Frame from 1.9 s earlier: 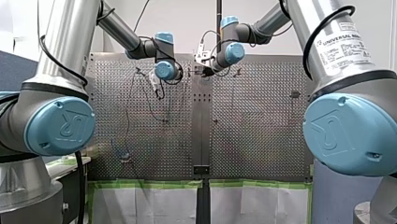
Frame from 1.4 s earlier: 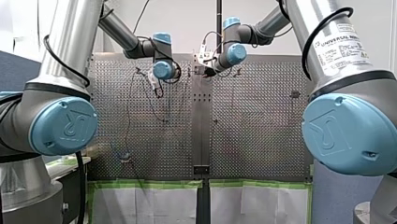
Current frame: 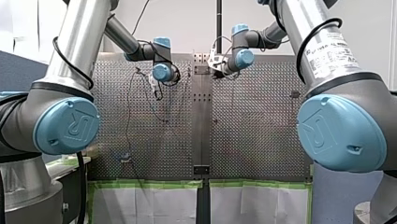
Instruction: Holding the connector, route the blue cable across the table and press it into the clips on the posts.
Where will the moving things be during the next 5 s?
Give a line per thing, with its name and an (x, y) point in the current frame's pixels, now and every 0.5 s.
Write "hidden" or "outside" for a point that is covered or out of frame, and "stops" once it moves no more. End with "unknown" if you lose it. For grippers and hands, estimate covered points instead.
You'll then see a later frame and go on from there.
robot's left gripper: (178, 74) (177, 77) (182, 75) (186, 62) (198, 62) (201, 65) (202, 63) (203, 68) (206, 70) (205, 74) (203, 75)
robot's right gripper: (215, 74) (216, 68) (217, 69) (219, 69) stops

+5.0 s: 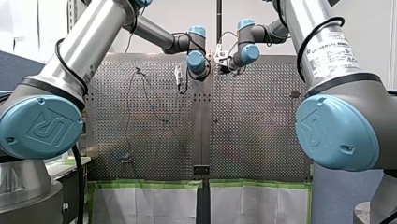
thin blue cable with connector: (153, 110) (153, 110) (153, 110) (153, 111) (154, 113) (155, 114) (155, 115) (156, 116) stops
robot's left gripper: (203, 75) (203, 74) (203, 83) (201, 91) (202, 100) (202, 110) (202, 127) (204, 123) (207, 126) (207, 123) (208, 119)
robot's right gripper: (221, 70) (220, 70) (219, 82) (222, 93) (225, 105) (228, 113) (229, 115) (230, 117) (234, 121) (236, 122) (240, 120)

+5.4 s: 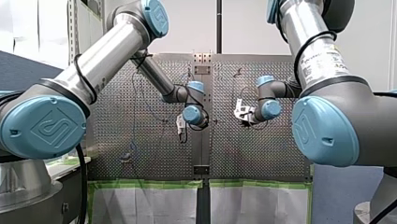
robot's left gripper: (206, 122) (211, 124) (218, 122) (226, 119) (227, 120) (232, 118) (232, 125) (234, 127) (234, 122) (234, 119) (235, 100)
robot's right gripper: (244, 122) (248, 122) (249, 122) (249, 122) (253, 122) (253, 122) (252, 122) (252, 122) (253, 121) (253, 113) (253, 98)

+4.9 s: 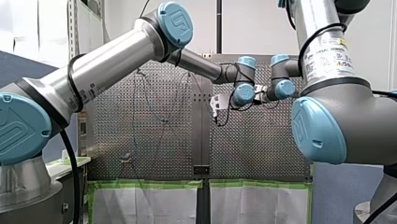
thin blue cable with connector: (165, 119) (167, 116) (169, 112) (170, 110) stops
robot's left gripper: (235, 103) (237, 96) (238, 93) (234, 85) (232, 81) (228, 76) (226, 76) (227, 77) (226, 81) (228, 82) (234, 70)
robot's right gripper: (253, 100) (254, 92) (251, 79) (252, 71) (253, 68) stops

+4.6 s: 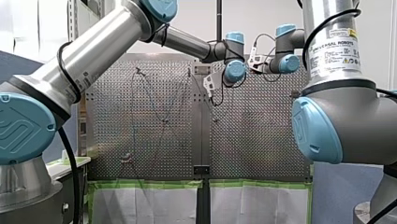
robot's left gripper: (228, 80) (234, 67) (223, 57) (219, 45) (206, 36) (195, 39) (192, 50) (189, 60) (185, 70) (180, 80) (178, 85)

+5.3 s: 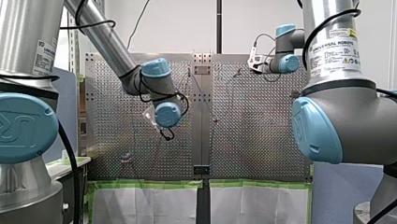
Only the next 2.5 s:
robot's left gripper: (177, 93) (174, 111) (174, 125) stops

